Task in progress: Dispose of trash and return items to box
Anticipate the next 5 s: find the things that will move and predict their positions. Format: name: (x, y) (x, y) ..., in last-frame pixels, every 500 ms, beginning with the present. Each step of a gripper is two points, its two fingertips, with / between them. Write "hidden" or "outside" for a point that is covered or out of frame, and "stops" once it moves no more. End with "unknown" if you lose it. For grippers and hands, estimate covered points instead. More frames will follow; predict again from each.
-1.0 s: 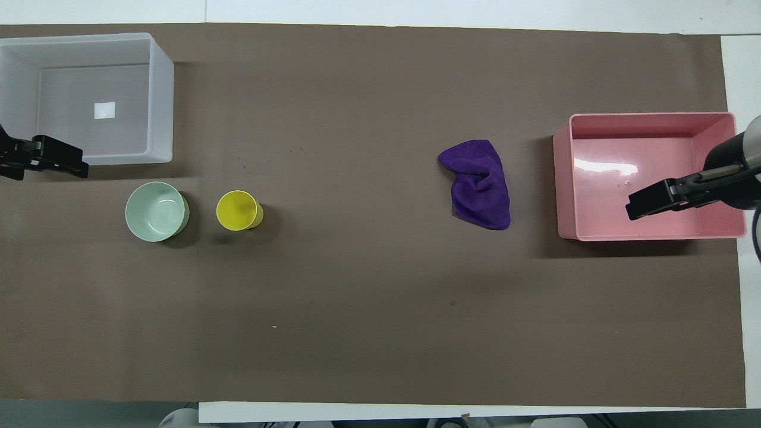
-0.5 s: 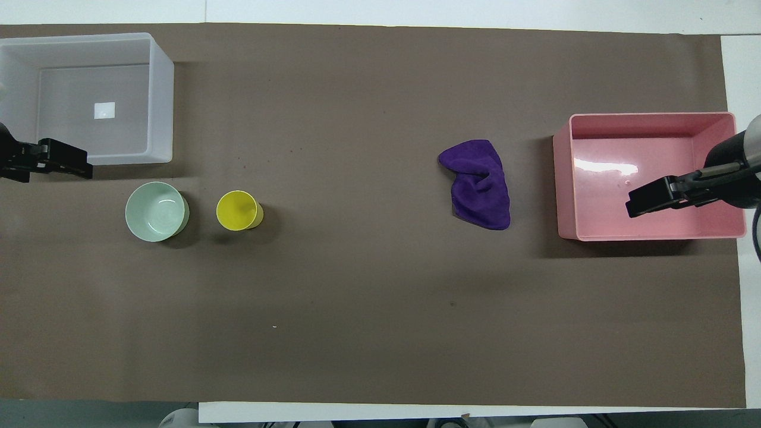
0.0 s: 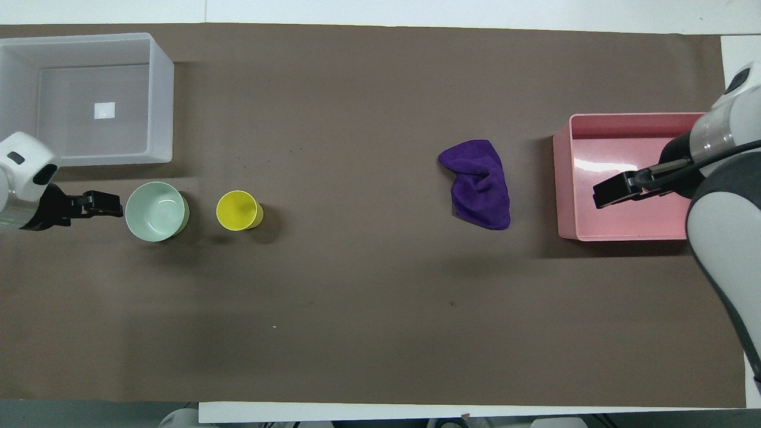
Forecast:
pale green bowl: (157, 212) (157, 212) (157, 213) (133, 200) (94, 111) (102, 101) stops
yellow cup: (239, 210) (239, 210) (239, 210) (239, 210) (239, 210) (239, 210) (239, 210) (239, 210) (239, 210) (235, 218) (184, 152)
purple cloth: (478, 183) (478, 183) (478, 183) (478, 183) (509, 176) (605, 179) (628, 197) (604, 196) stops
robot's left gripper: (116, 210)/(68, 220) (142, 218)/(110, 224) (128, 217)/(127, 217) (99, 206)/(98, 207) (60, 120)/(59, 121) (72, 104)/(71, 105) (79, 97)/(58, 109) (144, 142)/(96, 156) (232, 215)/(190, 223) (218, 219)/(212, 221) (158, 150)/(156, 150)
robot's right gripper: (654, 189)/(597, 201) (573, 165)/(524, 180) (511, 167)/(473, 181) (490, 177)/(478, 181) (514, 163)/(511, 164) (617, 159)/(614, 160) (637, 183)/(634, 184) (619, 187)/(607, 189) (620, 170)/(575, 181) (656, 171)/(605, 185) (684, 186)/(628, 201)

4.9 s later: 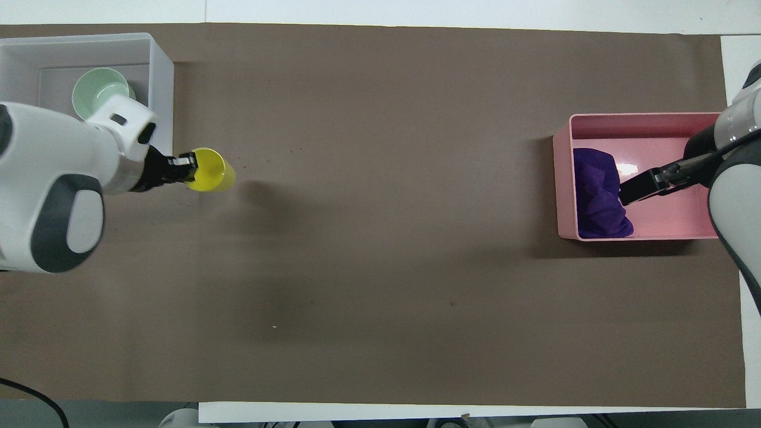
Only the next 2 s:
yellow cup: (210, 170) (87, 88) (95, 98) stops
robot's left gripper: (186, 173)/(184, 174) (62, 94)/(60, 95) (76, 114)/(74, 115) (81, 106)/(71, 114) (60, 113)/(15, 135)
robot's right gripper: (678, 183)/(623, 198) (697, 196)/(637, 209) (693, 196)/(631, 207) (688, 195)/(625, 202) (674, 190)/(612, 198)

